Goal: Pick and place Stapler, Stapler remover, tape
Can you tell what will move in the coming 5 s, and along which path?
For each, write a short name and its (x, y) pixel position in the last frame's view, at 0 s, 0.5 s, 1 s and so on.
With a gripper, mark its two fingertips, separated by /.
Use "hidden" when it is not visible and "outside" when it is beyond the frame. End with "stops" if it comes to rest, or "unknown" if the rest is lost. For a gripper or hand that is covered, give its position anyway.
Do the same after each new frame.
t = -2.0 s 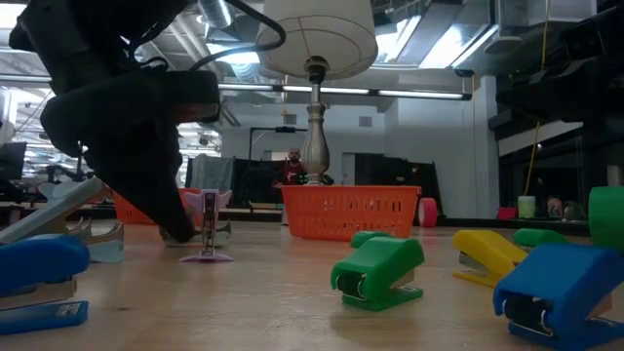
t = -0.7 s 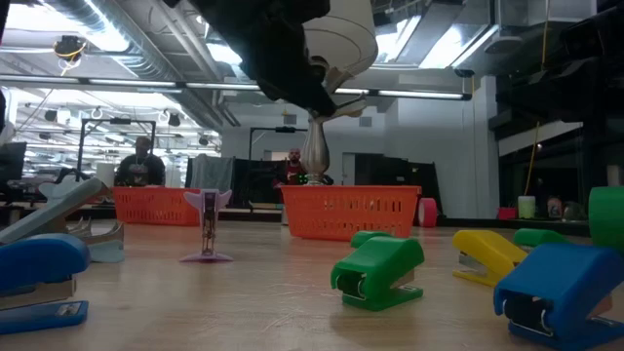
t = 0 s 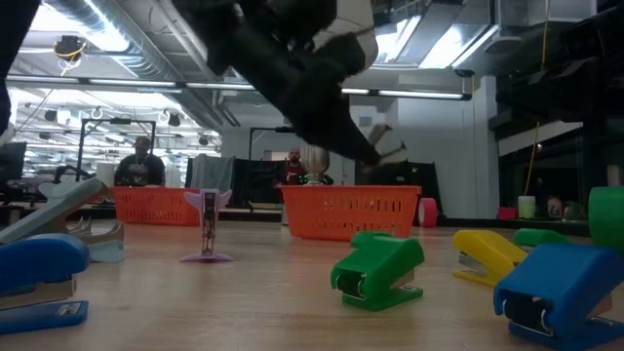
beige staple remover: (382, 149) (386, 175) (380, 198) (378, 214) stops
purple staple remover: (208, 225) (208, 225) (208, 225) (208, 225) (208, 225) (208, 225) (208, 225) (208, 225) (210, 225) (223, 226) (235, 222)
robot's left gripper: (375, 163)/(376, 163) (377, 194)/(378, 194) (376, 194)/(377, 194) (375, 194)/(377, 194) (385, 178)/(389, 177) (352, 118)/(354, 113) (277, 101)/(271, 93) (224, 154)/(207, 150) (209, 187)/(177, 190) (246, 214)/(213, 222) (241, 250)/(212, 256)

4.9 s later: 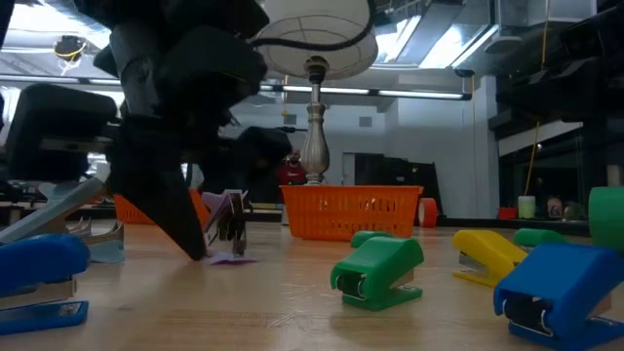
purple staple remover: (227, 227) (264, 201) (301, 175) (333, 137) (365, 98) (381, 108) (371, 120) (357, 132) (362, 148) (381, 156) (396, 166)
robot's left gripper: (239, 249)/(205, 256) (243, 246)/(236, 248) (308, 183)/(305, 183) (357, 87)/(357, 87) (367, 100)/(368, 99) (384, 118)/(385, 118) (370, 133)/(372, 133) (355, 144)/(358, 143) (366, 155)/(368, 154) (390, 154)/(393, 152) (400, 166)/(406, 162)

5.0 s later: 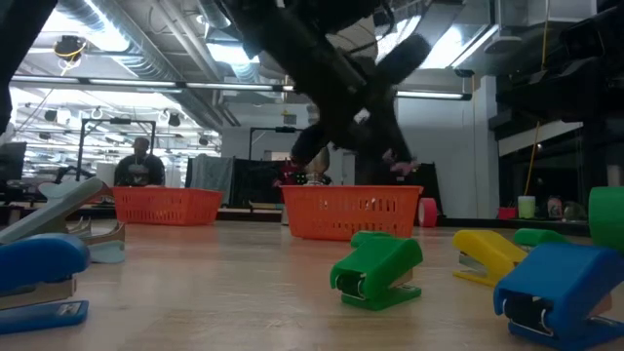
purple staple remover: (396, 166) (395, 185) (392, 193) (391, 205) (390, 213) stops
robot's left gripper: (400, 166)/(406, 162) (397, 184)/(404, 180) (391, 179)/(405, 172) (380, 156)/(396, 146) (384, 117)/(395, 100) (269, 138)/(266, 126) (127, 173)/(106, 166) outside outside/(14, 170) (17, 206)/(58, 205) (30, 218)/(73, 218)

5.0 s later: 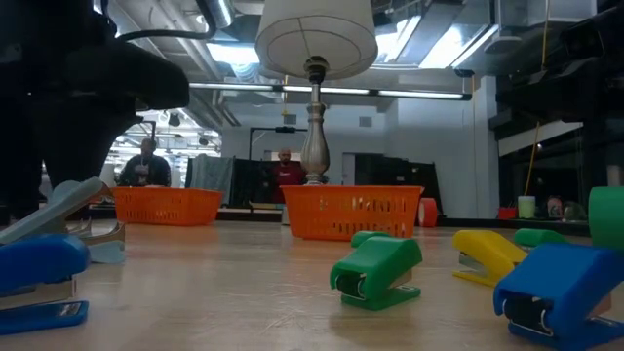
light blue staple remover: (62, 216) (109, 222) (200, 179) (282, 126) (316, 107) (339, 103) (339, 112) (340, 138) (341, 163) (340, 195) (339, 215)
robot's left gripper: (30, 218)/(73, 218) (100, 236)/(110, 238) (201, 191)/(208, 191) (281, 138)/(286, 138) (323, 117)/(329, 117) (339, 114)/(345, 113) (340, 115)/(346, 114) (339, 145)/(347, 144) (338, 176)/(346, 175) (335, 179)/(347, 177) (334, 178)/(348, 175)

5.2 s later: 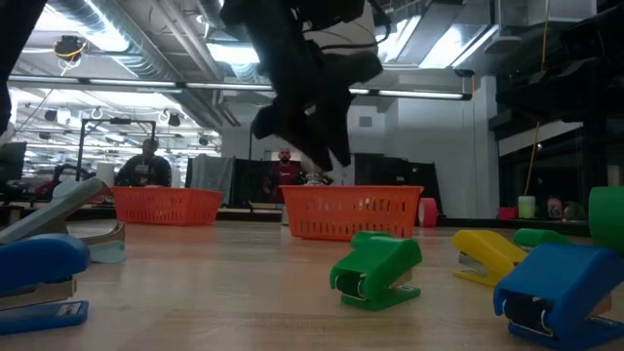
dark gray staple remover: hidden hidden hidden hidden hidden hidden hidden hidden hidden (196, 133) (316, 120)
robot's left gripper: (332, 168)/(346, 163) (295, 146)/(306, 141) (195, 140)/(186, 136) (27, 103)/outside (15, 129)/outside outside outside outside (39, 199)/(35, 199) (229, 150)/(230, 149) (342, 104)/(345, 103)

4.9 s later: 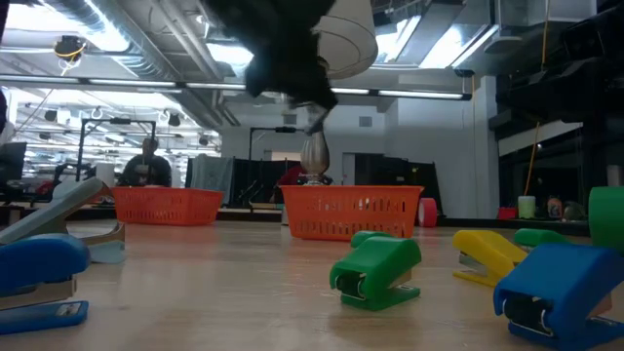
dark gray staple remover: (310, 111) (337, 154) (337, 193) (336, 211) stops
pale blue-gray stapler: (60, 226) (60, 226) (60, 226) (60, 226) (60, 226) (60, 226) (60, 226) (60, 226) (77, 226) (105, 223) (132, 219)
robot's left gripper: (331, 108)/(334, 106) (349, 150)/(353, 150) (341, 180)/(347, 180) (345, 169)/(352, 168) (324, 116)/(330, 113) (246, 93)/(248, 87) (125, 101)/(124, 89) (18, 187)/outside (60, 236)/(41, 239) (92, 235)/(90, 236) (142, 231)/(143, 232)

